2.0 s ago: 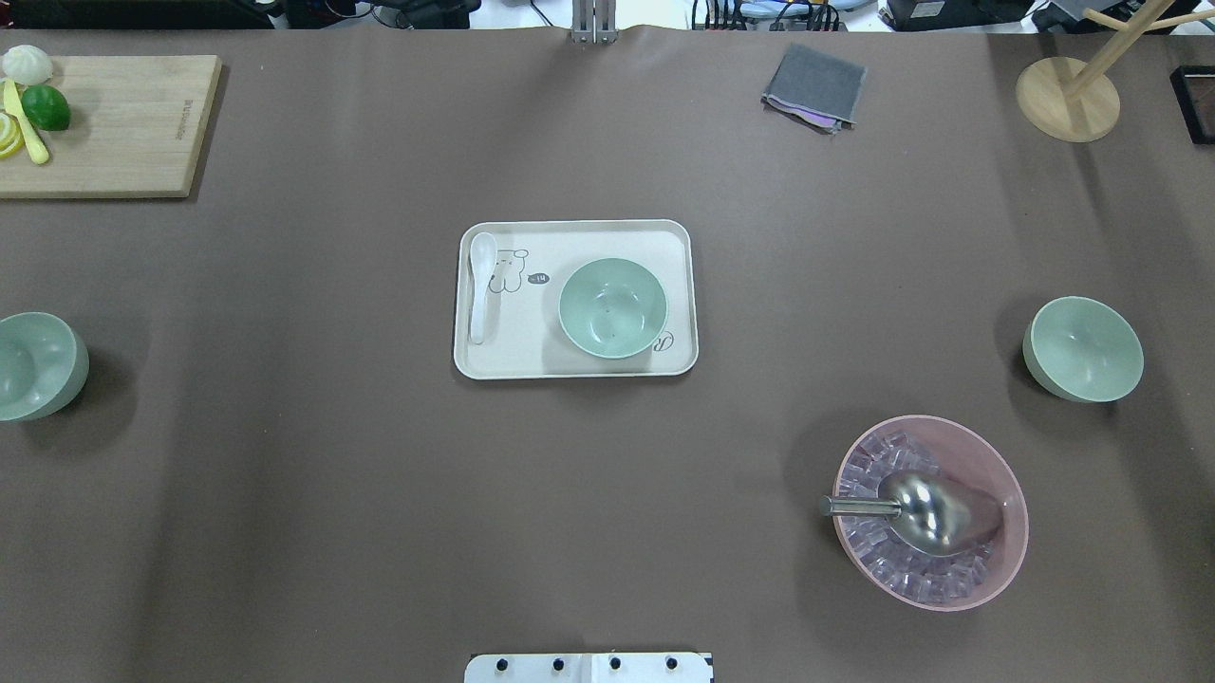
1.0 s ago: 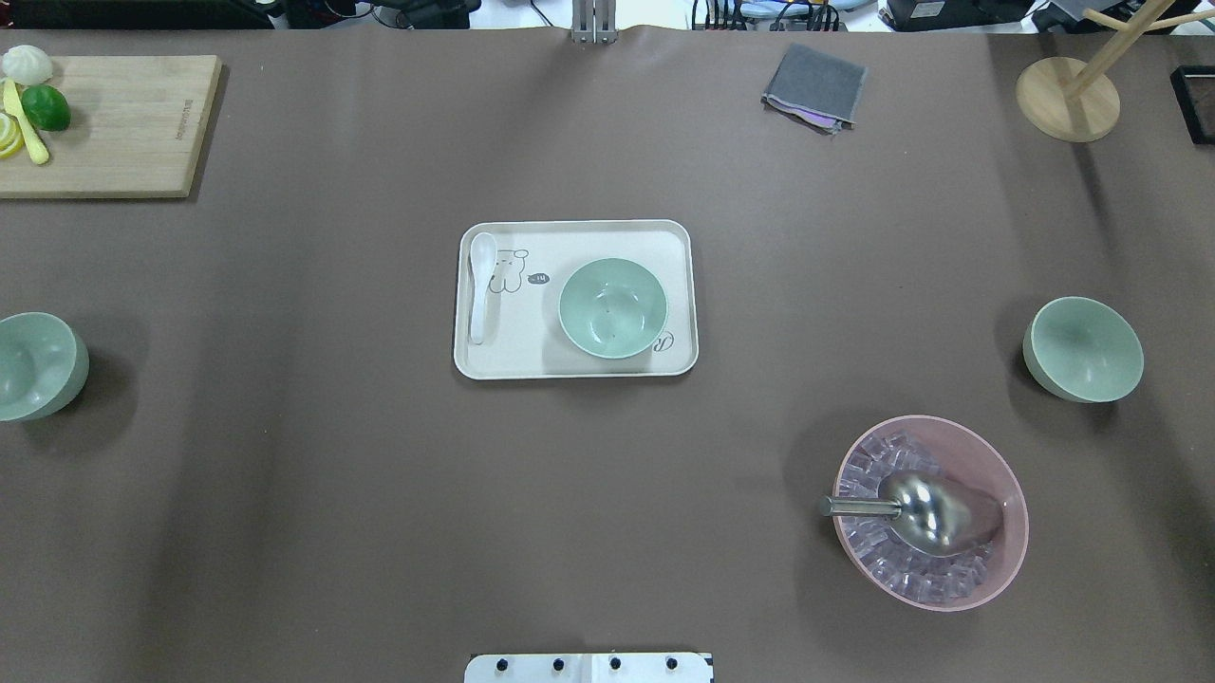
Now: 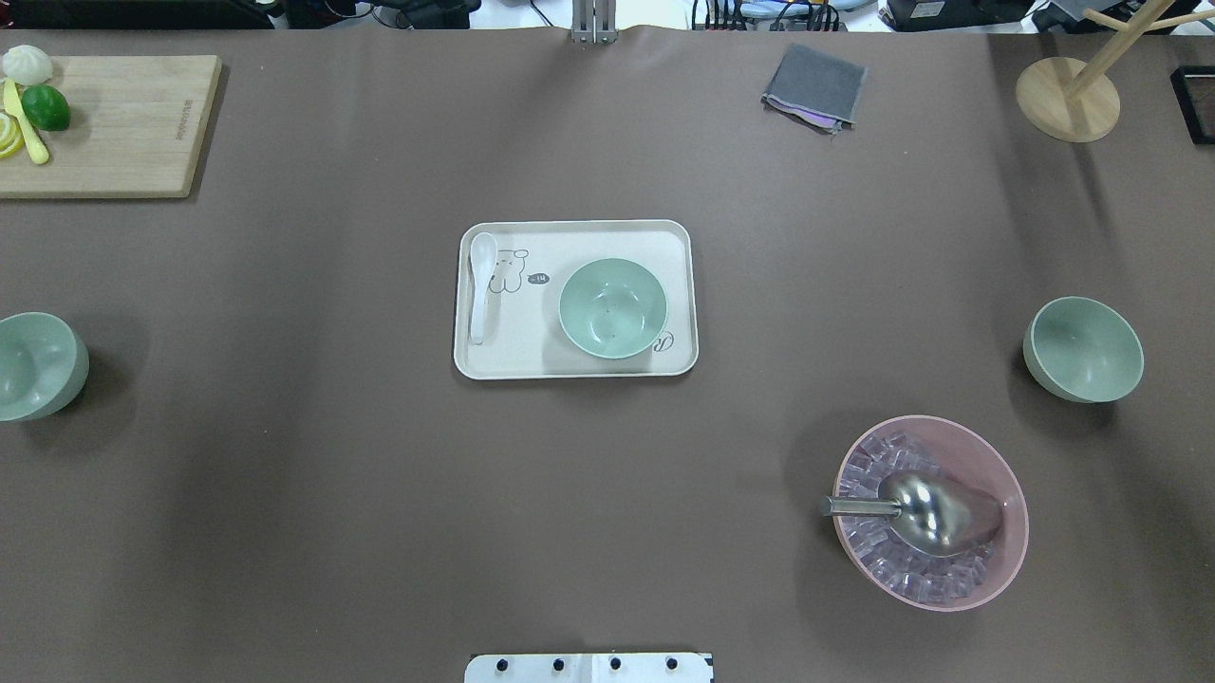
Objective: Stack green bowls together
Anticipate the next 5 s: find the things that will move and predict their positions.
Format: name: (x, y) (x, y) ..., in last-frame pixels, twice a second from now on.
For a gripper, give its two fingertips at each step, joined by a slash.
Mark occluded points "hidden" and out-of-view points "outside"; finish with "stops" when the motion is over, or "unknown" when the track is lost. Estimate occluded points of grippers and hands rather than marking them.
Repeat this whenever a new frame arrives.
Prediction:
green bowl: (32, 366) (32, 366) (32, 366) (32, 366) (32, 366) (33, 366) (43, 367) (128, 323) (213, 280) (346, 253) (526, 241)
robot's left gripper: outside outside outside outside outside outside/(1, 351) outside (10, 333)/(12, 333) (129, 282)/(131, 282) (348, 245)/(351, 245) (492, 248)/(495, 247)
robot's right gripper: outside outside (1212, 309)/outside (1209, 313)/outside (1209, 315)/outside (1206, 315)/outside (1203, 315)/outside stops

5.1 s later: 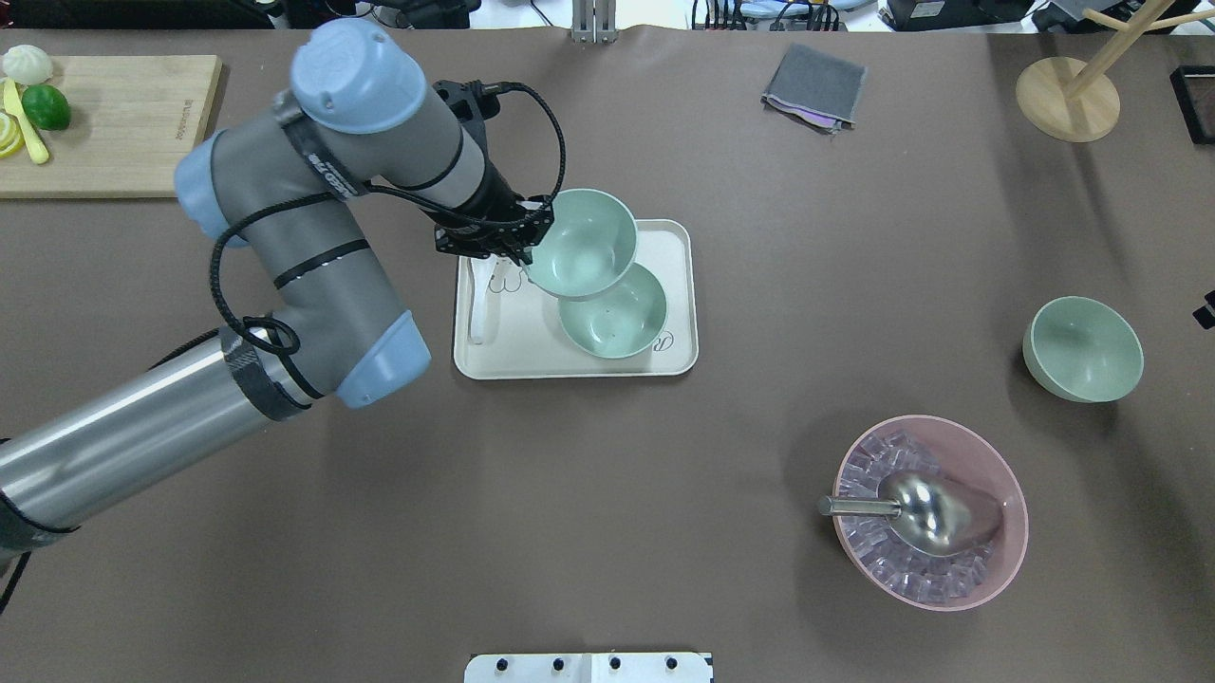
green bowl: (581, 243) (610, 282) (615, 300) stops
robot's left gripper: (514, 254)/(518, 253) (555, 295)/(558, 295) (555, 311)/(558, 311) (555, 313)/(559, 312) (555, 313)/(558, 313) (556, 313)/(559, 312) (558, 314)/(561, 313) (558, 314)/(563, 314) (539, 306)/(603, 296) (396, 268)/(473, 267) (127, 199)/(205, 224)
robot's right gripper: (1201, 323)/outside (1200, 323)/outside (1200, 322)/outside (1199, 321)/outside (1198, 320)/outside (1196, 317)/outside (1196, 317)/outside (1196, 317)/outside (1196, 316)/outside (1177, 287)/outside (1174, 291)/outside

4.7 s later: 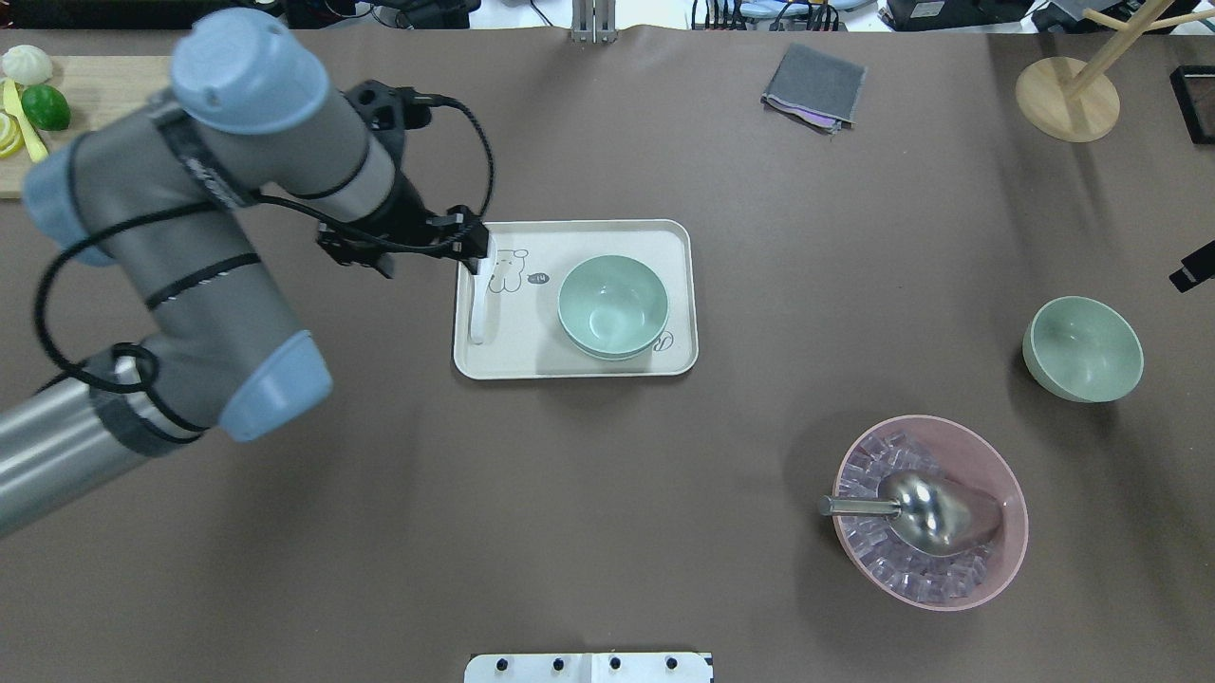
green bowl: (1082, 349) (1082, 349) (1082, 349) (1082, 349) (1082, 349) (1083, 349) (1079, 345) (1031, 273) (948, 215) (794, 212) (687, 259)
robot's left gripper: (295, 243)/(372, 253) (40, 176)/(120, 208) outside/(17, 190) outside/(6, 192) outside/(4, 193) outside/(4, 193) outside/(2, 194) outside outside outside outside
robot's right gripper: (1175, 284)/outside (1171, 301)/outside (1118, 323)/(1171, 317) (1099, 335)/(1142, 331) (1110, 344)/(1130, 342) (1121, 348)/(1132, 347) (1123, 340)/(1126, 339) (1095, 276)/(1099, 275) (986, 212)/(990, 212) (824, 227)/(828, 228) (719, 283)/(723, 284)

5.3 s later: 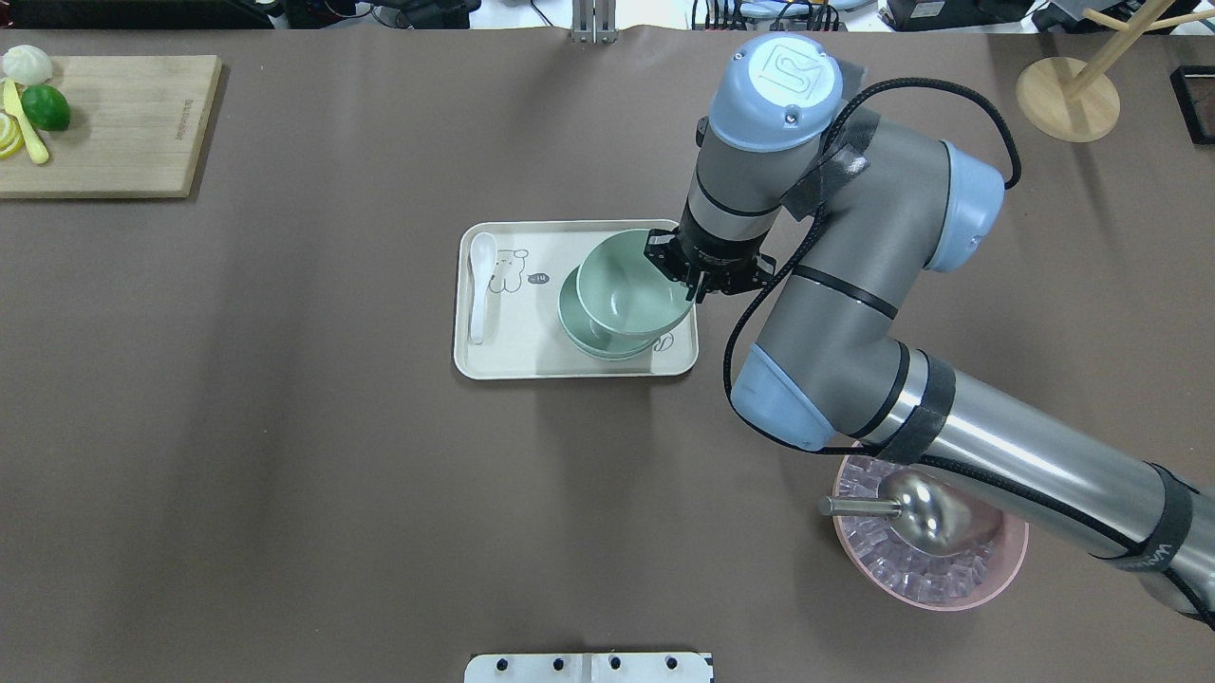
green bowl: (636, 285) (618, 283) (611, 288) stops
robot's right gripper: (694, 296)/(698, 297) (664, 299)/(668, 300) (663, 302)/(666, 303) (666, 310)/(670, 311) (664, 315)/(668, 316) (662, 315)/(666, 316) (660, 313)/(663, 313) (644, 299)/(683, 308) (678, 239)/(752, 251) (850, 191)/(926, 190) (1121, 212)/(1198, 194)

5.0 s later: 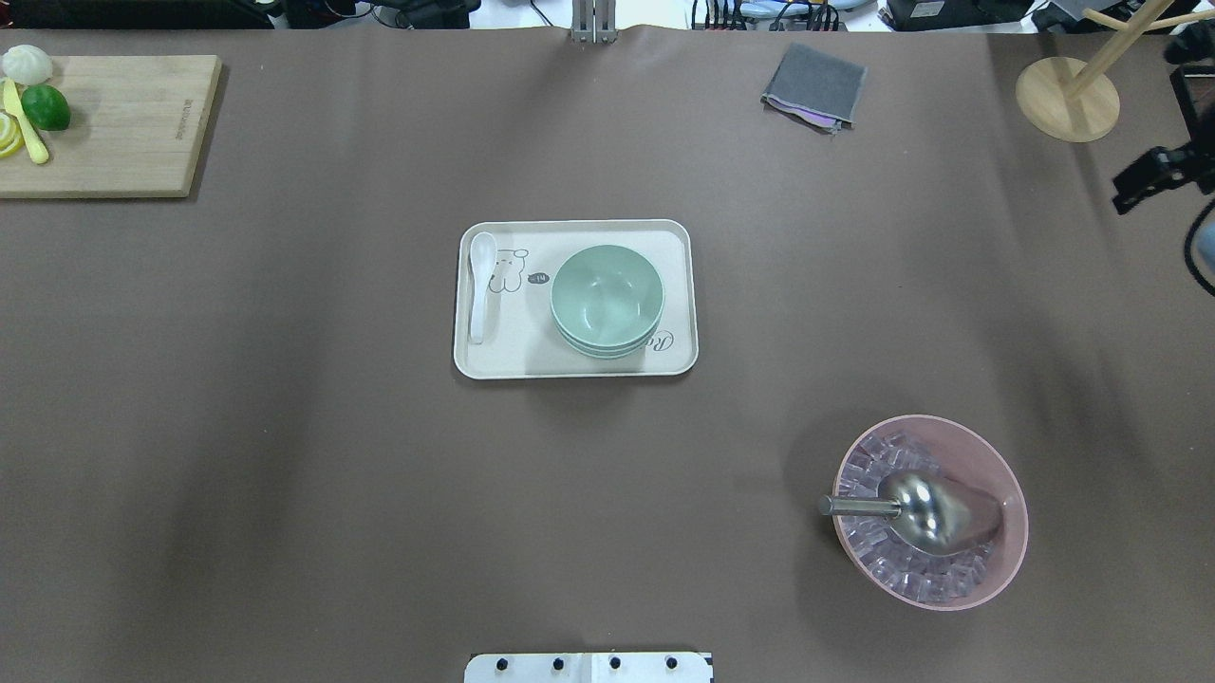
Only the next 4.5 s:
robot's right gripper: (1106, 208)/(1183, 191) outside outside outside outside outside outside outside outside outside

